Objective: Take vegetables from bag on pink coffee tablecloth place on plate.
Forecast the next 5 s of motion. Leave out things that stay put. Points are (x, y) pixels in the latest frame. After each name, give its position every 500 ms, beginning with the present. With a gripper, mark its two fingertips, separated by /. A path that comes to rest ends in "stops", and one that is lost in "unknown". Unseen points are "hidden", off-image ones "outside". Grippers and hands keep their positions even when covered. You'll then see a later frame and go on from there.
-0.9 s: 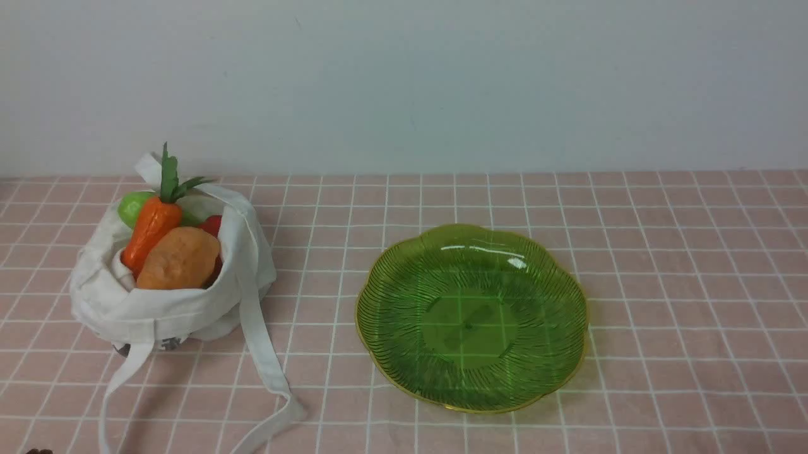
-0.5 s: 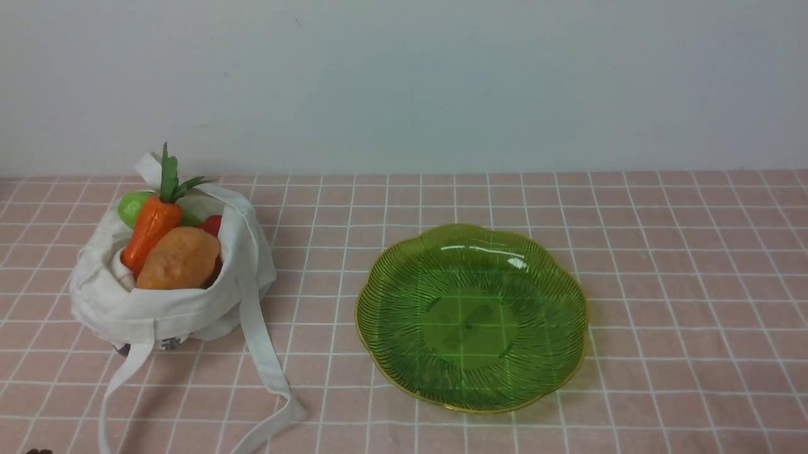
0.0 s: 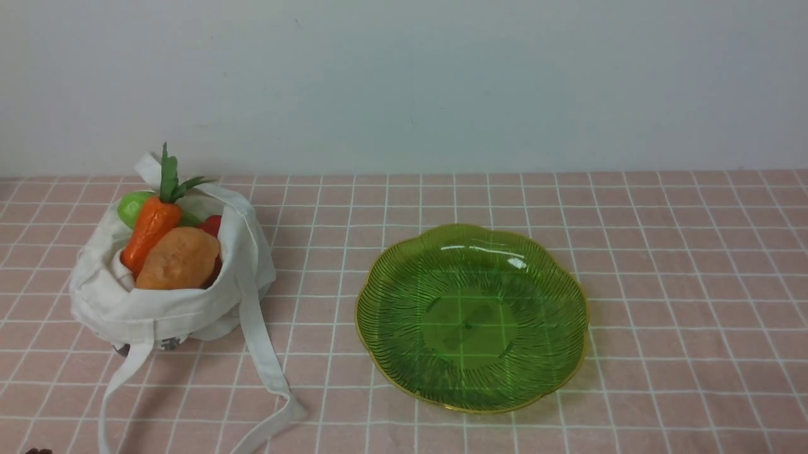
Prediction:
orange carrot with green leaves: (154, 223) (154, 223) (154, 223) (154, 223) (154, 223) (150, 231) (127, 213) (187, 193) (402, 231) (454, 289) (485, 324)
white cloth bag: (174, 277) (174, 277) (174, 277) (174, 277) (174, 277) (173, 281) (158, 291) (138, 300) stops
brown potato: (178, 262) (178, 262) (178, 262) (178, 262) (178, 262) (178, 269) (162, 282) (140, 293) (145, 288) stops
green cucumber: (159, 214) (159, 214) (159, 214) (159, 214) (159, 214) hidden hidden (118, 247) stops
red pepper: (210, 243) (210, 243) (210, 243) (210, 243) (210, 243) (208, 247) (193, 257) (174, 269) stops
robot's left gripper: outside outside outside (136, 219)/(136, 219) (140, 192)/(157, 198) (136, 214)/(183, 228) (131, 204)/(164, 211) (144, 115)/(182, 118) (415, 197)/(447, 208) (439, 267)/(482, 280) (416, 167)/(427, 170)

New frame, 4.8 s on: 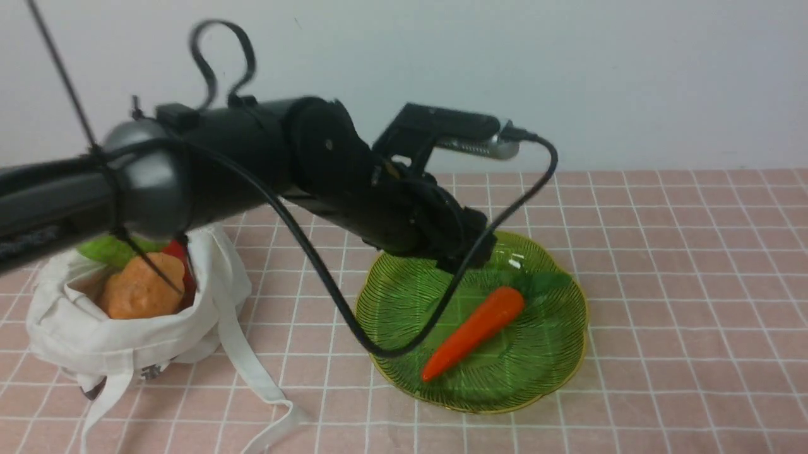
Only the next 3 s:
robot's left gripper: (437, 243)/(484, 257) (285, 106)/(285, 106) (80, 220)/(80, 220) outside outside stops

